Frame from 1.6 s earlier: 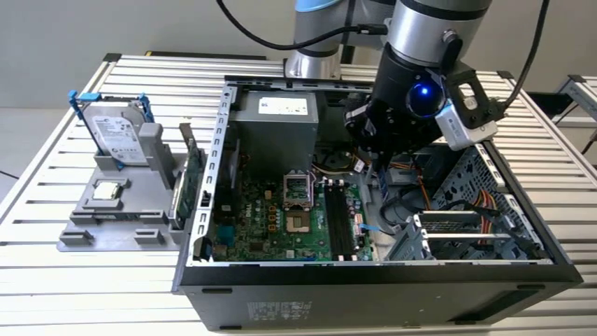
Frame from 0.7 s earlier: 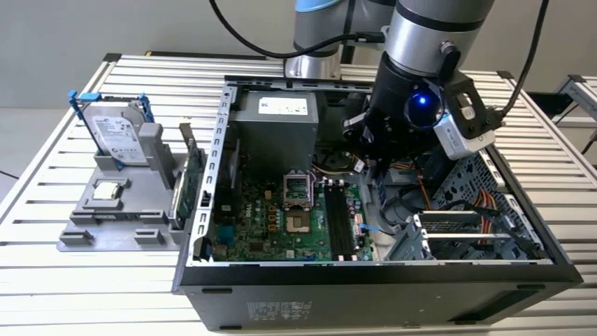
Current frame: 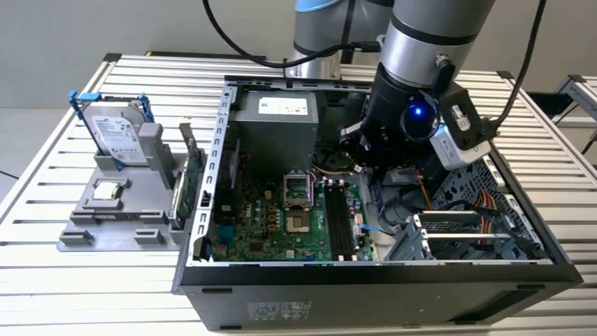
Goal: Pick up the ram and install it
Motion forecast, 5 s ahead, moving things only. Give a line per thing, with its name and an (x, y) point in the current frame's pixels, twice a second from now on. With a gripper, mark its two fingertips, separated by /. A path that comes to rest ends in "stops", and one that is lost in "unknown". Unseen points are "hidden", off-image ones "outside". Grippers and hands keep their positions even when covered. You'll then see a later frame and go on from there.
RAM stick: (378, 194) (375, 198) (372, 202) (370, 206) (368, 208) (367, 210) (367, 212) (366, 214) stops
gripper: (374, 180)/(374, 180) (370, 183)/(370, 183) (368, 187)/(368, 187) (367, 190)/(367, 190) (366, 193)/(366, 193) (365, 194)/(365, 194) (365, 194)/(365, 194) (364, 196)/(364, 196) stops

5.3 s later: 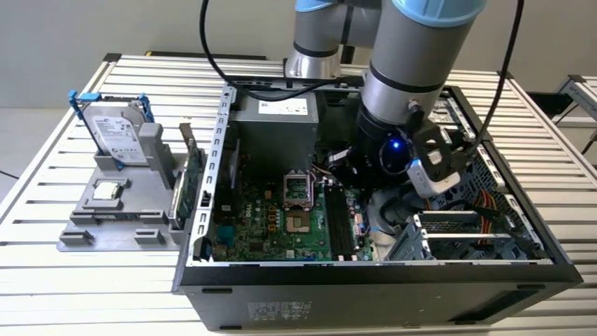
RAM stick: (363, 217) (361, 219) (360, 222) (358, 224) (357, 227) (355, 229) (354, 231) stops
gripper: (361, 200)/(361, 200) (360, 201)/(360, 201) (359, 203)/(359, 203) (358, 205)/(358, 205) (356, 208)/(356, 208) (355, 210)/(355, 210) (354, 211)/(354, 211) (355, 213)/(355, 213) stops

